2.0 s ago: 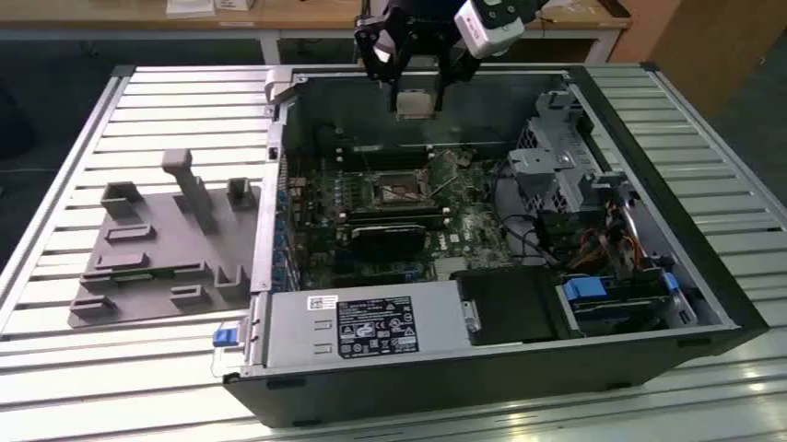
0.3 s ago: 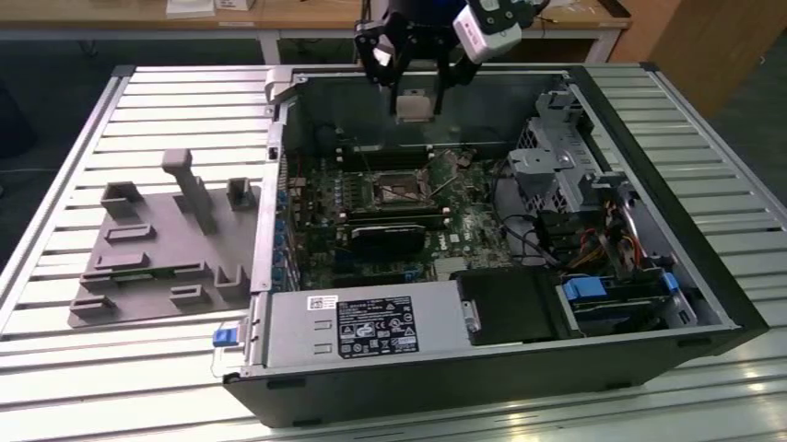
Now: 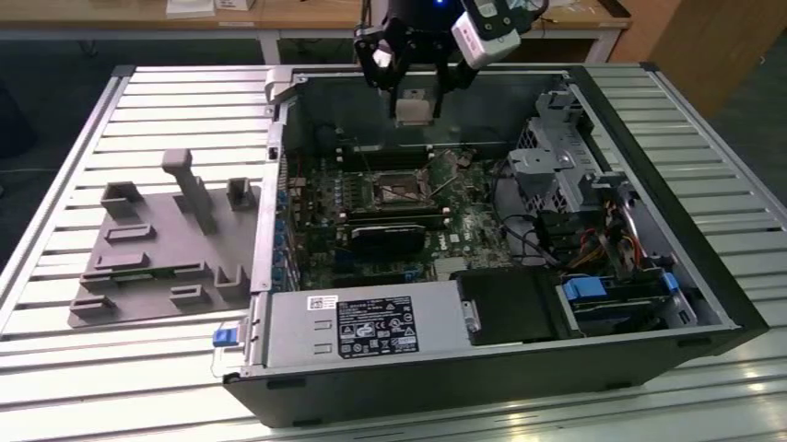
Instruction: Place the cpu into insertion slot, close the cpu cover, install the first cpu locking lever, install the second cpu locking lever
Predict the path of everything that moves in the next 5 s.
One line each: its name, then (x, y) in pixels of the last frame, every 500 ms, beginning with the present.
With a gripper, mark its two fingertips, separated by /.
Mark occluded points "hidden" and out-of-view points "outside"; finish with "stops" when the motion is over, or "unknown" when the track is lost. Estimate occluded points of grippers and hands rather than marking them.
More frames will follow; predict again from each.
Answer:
square silver CPU: (413, 112) (413, 116) (414, 117) (414, 119) (414, 121) (414, 122) (414, 124) (414, 126) stops
gripper: (431, 122)/(395, 122) (430, 126)/(395, 125) (431, 129)/(396, 126) (432, 131)/(397, 127) (433, 134)/(399, 127) (433, 137)/(400, 128) (434, 139)/(401, 129) (434, 142)/(403, 129) (434, 144)/(405, 129) stops

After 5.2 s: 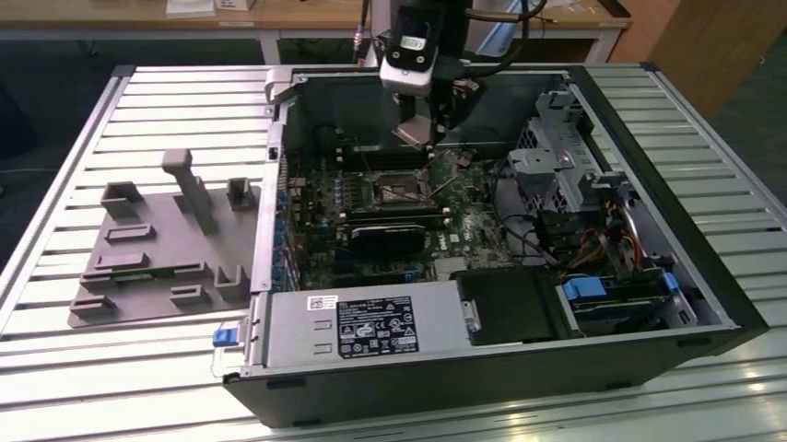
square silver CPU: (416, 131) (416, 134) (416, 136) (416, 138) (416, 141) (416, 145) (415, 147) (413, 150) (412, 152) stops
gripper: (434, 149)/(409, 131) (434, 151)/(411, 132) (433, 154)/(413, 133) (432, 157)/(415, 135) (431, 161)/(417, 138) (429, 165)/(418, 142) (427, 170)/(418, 146) (424, 172)/(416, 149) (421, 174)/(414, 151) stops

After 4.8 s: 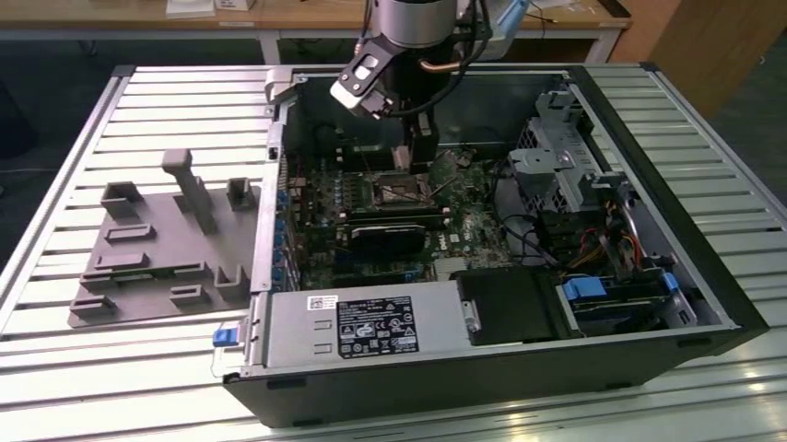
square silver CPU: (409, 156) (409, 159) (408, 163) (407, 166) (406, 168) (406, 170) (405, 172) (405, 173) (405, 175) stops
gripper: (418, 178)/(412, 155) (417, 181)/(411, 158) (416, 185)/(411, 162) (415, 187)/(410, 165) (415, 188)/(410, 166) (414, 189)/(409, 168) (413, 191)/(408, 170) (412, 192)/(407, 171) (411, 194)/(406, 174) stops

